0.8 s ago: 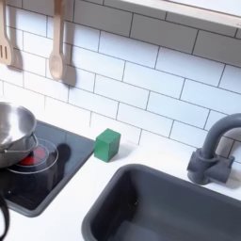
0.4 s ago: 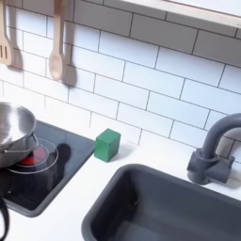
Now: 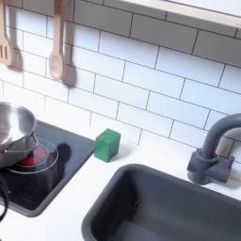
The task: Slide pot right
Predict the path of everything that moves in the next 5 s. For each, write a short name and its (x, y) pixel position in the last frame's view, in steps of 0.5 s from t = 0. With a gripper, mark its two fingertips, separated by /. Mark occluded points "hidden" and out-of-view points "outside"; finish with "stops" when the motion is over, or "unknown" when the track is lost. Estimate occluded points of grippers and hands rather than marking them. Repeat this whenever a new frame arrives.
silver metal pot: (2, 134) (2, 134) (2, 134) (2, 134) (2, 134) (2, 134) (2, 134) (2, 134) (2, 134) (2, 134) (8, 140)
gripper: outside outside outside/(22, 204) outside/(29, 165) outside/(30, 143) outside/(24, 131) outside/(15, 120) outside/(13, 128) outside/(13, 137) outside/(12, 143) outside/(15, 153)

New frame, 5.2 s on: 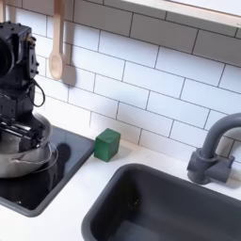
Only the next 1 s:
silver metal pot: (11, 143) (19, 152) (25, 157)
gripper: outside/(23, 156) (8, 151)/(37, 162) (18, 149)/(47, 161)

